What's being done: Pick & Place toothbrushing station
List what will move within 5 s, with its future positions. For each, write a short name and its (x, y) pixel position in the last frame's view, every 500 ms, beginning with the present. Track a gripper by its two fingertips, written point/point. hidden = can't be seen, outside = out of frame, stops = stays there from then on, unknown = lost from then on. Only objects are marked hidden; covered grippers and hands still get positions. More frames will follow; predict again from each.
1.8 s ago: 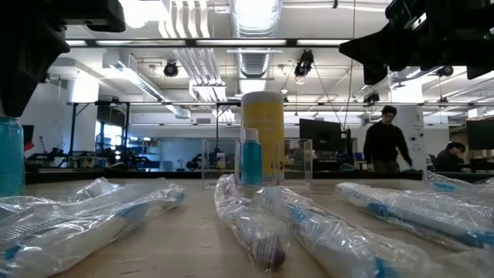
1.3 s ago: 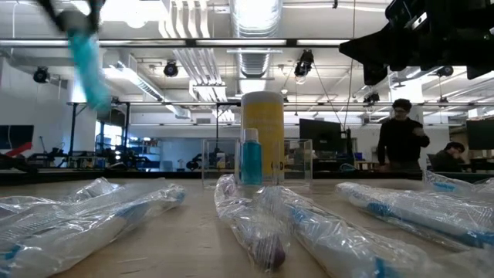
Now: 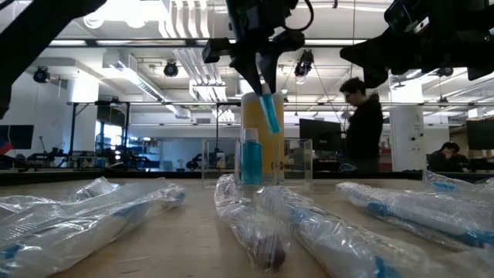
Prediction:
small blue mouthwash bottle: (269, 109) (263, 114) (261, 123) (261, 135) (262, 145) (265, 145) (269, 145) (272, 146) stops
small blue mouthwash bottle: (251, 158) (251, 158) (251, 158) (252, 158) (253, 158) (256, 158) (260, 158) stops
robot's left gripper: (268, 93)/(259, 95) (263, 95)/(254, 97) (262, 100)/(253, 102) (262, 119)/(252, 121) (262, 129)/(253, 131) (267, 129)/(256, 131) (270, 129)/(260, 131) (271, 128)/(261, 130) (266, 133)/(258, 136) stops

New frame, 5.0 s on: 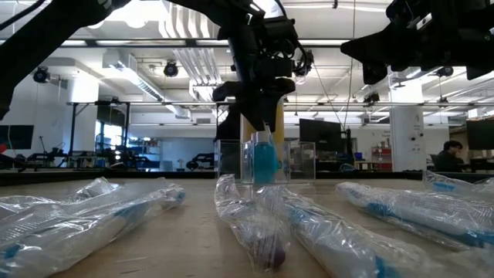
small blue mouthwash bottle: (272, 149) (269, 158) (269, 158) (269, 158) (269, 158) (269, 158) (259, 158) (255, 158) stops
small blue mouthwash bottle: (263, 158) (263, 158) (263, 158) (263, 158) (263, 158) (263, 158) (251, 158) (245, 158) stops
clear plastic organizer: (266, 163) (266, 163) (266, 163) (266, 163) (266, 163) (266, 163) (254, 163) (249, 163) stops
robot's left gripper: (268, 134)/(258, 136) (269, 119)/(256, 123) (240, 37)/(229, 28) (217, 67)/(216, 67) (204, 124)/(204, 124) (226, 160)/(226, 160) (210, 169)/(210, 169) (206, 170)/(206, 170) (191, 162)/(191, 162) (181, 151)/(181, 151) (191, 164)/(191, 164)
robot's right gripper: (339, 47)/(339, 47) (339, 47)/(339, 47) (339, 47)/(339, 47) (337, 98)/(337, 98) (338, 131)/(338, 131) (314, 155)/(314, 155) (300, 156)/(300, 156) (298, 149)/(298, 149) (305, 154)/(305, 154) stops

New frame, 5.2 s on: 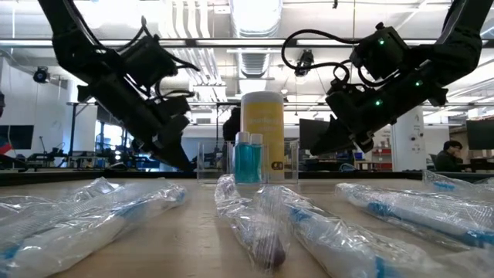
small blue mouthwash bottle: (254, 158) (266, 158) stops
small blue mouthwash bottle: (244, 158) (255, 158) stops
clear plastic organizer: (249, 163) (259, 163) stops
robot's left gripper: (194, 170)/(194, 170) (210, 171)/(210, 171) (211, 176)/(211, 176) (195, 146)/(196, 146) (162, 81)/(162, 81) (143, 85)/(143, 85) (140, 93)/(140, 93) (136, 97)/(135, 97) (134, 100)/(133, 99) (133, 96)/(132, 96) (131, 91)/(130, 90)
robot's right gripper: (309, 154)/(309, 154) (309, 154)/(309, 154) (310, 157)/(311, 157) (319, 146)/(319, 146) (328, 49)/(328, 50) outside outside outside outside outside outside

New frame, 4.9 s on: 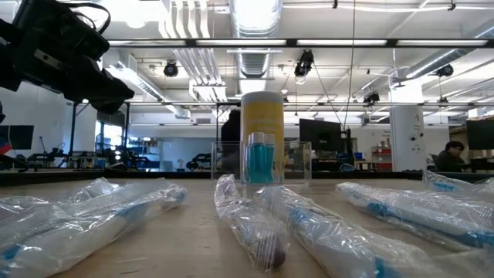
robot's left gripper: (131, 91)/(130, 91) (131, 91)/(130, 90) (131, 91)/(129, 91) (130, 93)/(129, 93) (129, 94)/(129, 94) (130, 94)/(128, 93) (130, 94)/(128, 93) (129, 96)/(128, 95) (126, 102)/(125, 101) stops

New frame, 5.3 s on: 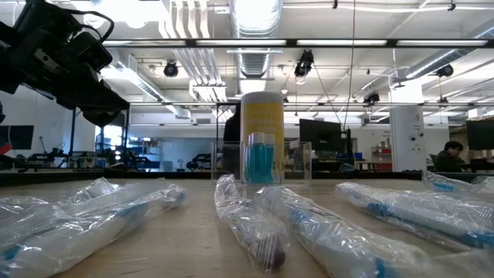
small blue mouthwash bottle: hidden (485, 48) (405, 57) (339, 69) (321, 78) (316, 80) (314, 85) (306, 95) (299, 90) stops
robot's left gripper: (126, 103)/(125, 102) (136, 85)/(135, 84) (159, 75)/(158, 73) (212, 73)/(206, 59) (256, 66)/(255, 50) (281, 74)/(282, 59) (291, 60)/(291, 42) (287, 68)/(287, 52) (281, 76)/(281, 61) (284, 72)/(284, 57) (293, 83)/(294, 70)
robot's right gripper: outside outside (381, 76)/(384, 76) (314, 79)/(318, 77) (310, 87)/(314, 84) (308, 90)/(312, 88) (304, 100)/(309, 97) (297, 104)/(301, 101) (292, 99)/(297, 96) stops

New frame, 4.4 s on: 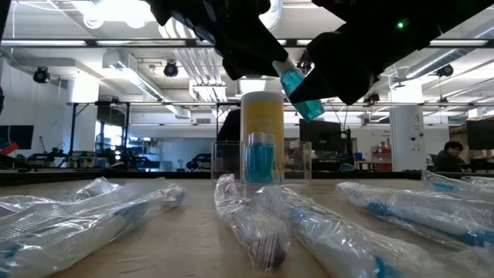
small blue mouthwash bottle: (299, 90) (299, 90) (299, 90) (293, 84) (287, 79) (282, 81) (278, 95) (275, 110) (272, 118) (272, 118) (267, 118)
robot's left gripper: (283, 72)/(283, 57) (290, 83)/(290, 69) (288, 73)/(289, 61) (288, 73)/(288, 67) (287, 71)/(286, 65) (258, 49)/(254, 46) (253, 53)/(245, 56) (265, 92)/(258, 95) (269, 100)/(262, 102) (268, 102)/(261, 103) (265, 99)/(257, 102)
robot's right gripper: (292, 99)/(296, 96) (291, 98)/(296, 95) (292, 99)/(296, 96) (291, 99)/(296, 96) (290, 103)/(299, 95) (293, 102)/(304, 91) (324, 68)/(324, 68) (372, 15)/(371, 16) (381, 34)/(380, 35) stops

